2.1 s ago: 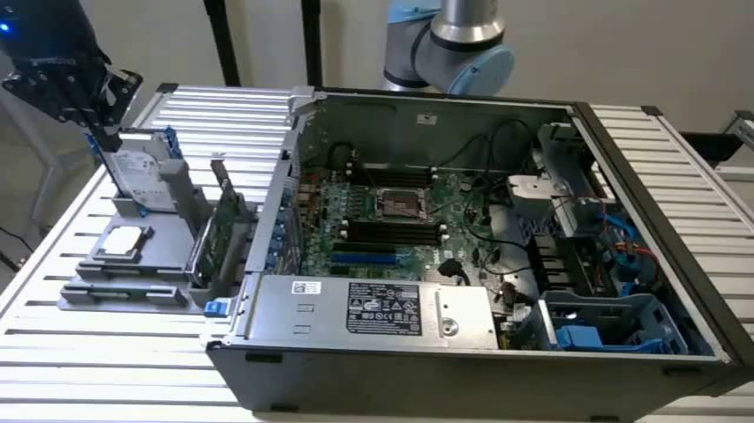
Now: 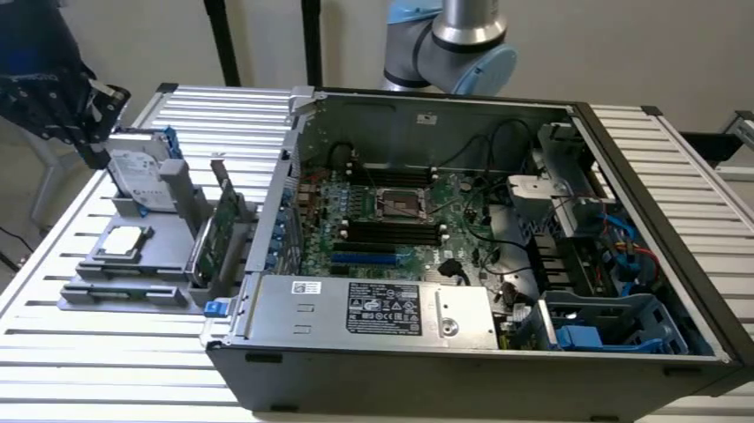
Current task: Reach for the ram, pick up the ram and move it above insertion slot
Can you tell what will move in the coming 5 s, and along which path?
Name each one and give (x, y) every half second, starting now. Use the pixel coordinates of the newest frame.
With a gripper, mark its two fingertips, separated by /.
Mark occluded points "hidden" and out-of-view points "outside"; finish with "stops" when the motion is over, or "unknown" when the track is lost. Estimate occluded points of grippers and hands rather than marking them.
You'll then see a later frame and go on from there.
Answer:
gripper: (103, 166)/(103, 166) (93, 179)/(93, 179) (82, 194)/(82, 194) (72, 209)/(71, 209) (66, 216)/(66, 216) stops

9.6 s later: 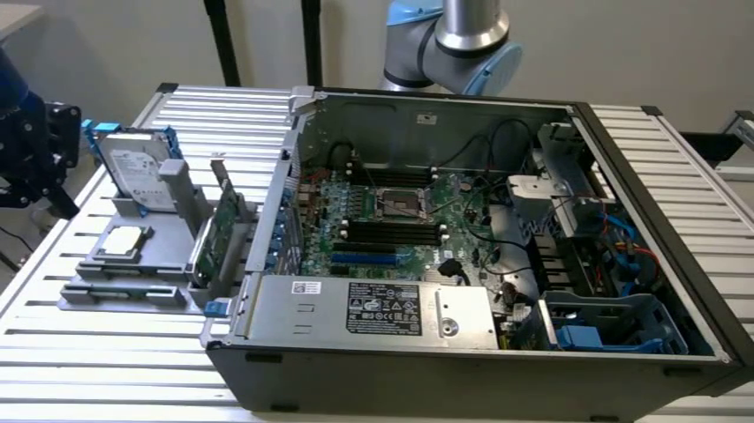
gripper: (69, 215)/(69, 216) (69, 215)/(68, 216) (69, 216)/(68, 216) (69, 216)/(68, 216) (69, 216)/(68, 217) (71, 214)/(67, 220) (75, 207)/(63, 228) (80, 210)/(66, 236) (84, 216)/(71, 241) (89, 222)/(75, 247) (92, 227)/(80, 252)

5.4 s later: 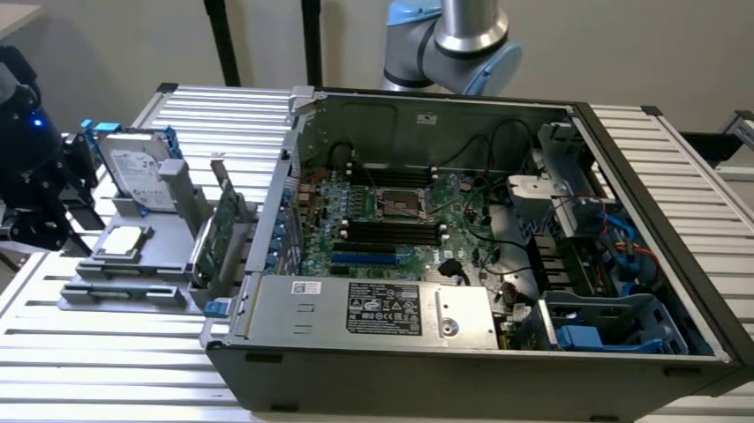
gripper: (96, 231)/(83, 256) (101, 234)/(89, 258) (105, 238)/(93, 262) (108, 243)/(97, 267) (112, 248)/(101, 272) (115, 253)/(105, 276) (118, 257)/(108, 281) (121, 261)/(111, 285) (124, 266)/(114, 289) (127, 270)/(117, 293) (129, 274)/(120, 297)

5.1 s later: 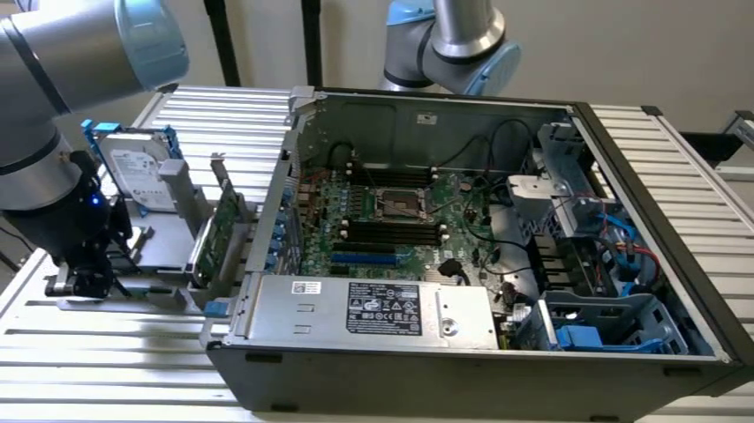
green RAM stick: (123, 293) (123, 293) (123, 293) (123, 292) (124, 290) (124, 290) (124, 290) (124, 289) (123, 288) (121, 284) (118, 278)
gripper: (130, 275)/(121, 298) (133, 279)/(124, 301) (134, 280)/(125, 303) (132, 286)/(127, 298) (130, 291)/(129, 293) (130, 291)/(129, 293) (130, 291)/(129, 293) (130, 291)/(129, 293) (129, 290)/(128, 292) (127, 287)/(126, 289) (123, 281)/(122, 283)

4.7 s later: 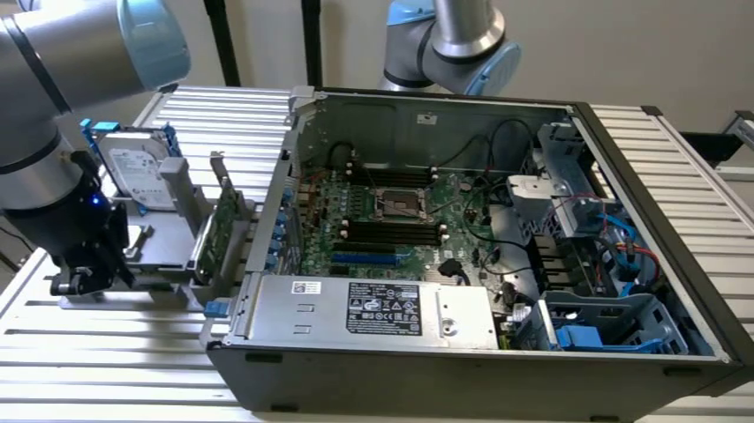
green RAM stick: (120, 283) (116, 275) (112, 265) (109, 255) (115, 244) (124, 231) (135, 218) (149, 203) (164, 190) (184, 184) (208, 184)
gripper: (126, 285)/(125, 288) (120, 277)/(120, 279) (115, 267)/(114, 269) (113, 256)/(112, 258) (120, 245)/(119, 247) (133, 232)/(132, 234) (147, 219)/(146, 221) (162, 203)/(161, 205) (178, 188)/(177, 190) (201, 183)/(201, 185) (226, 182)/(225, 185)

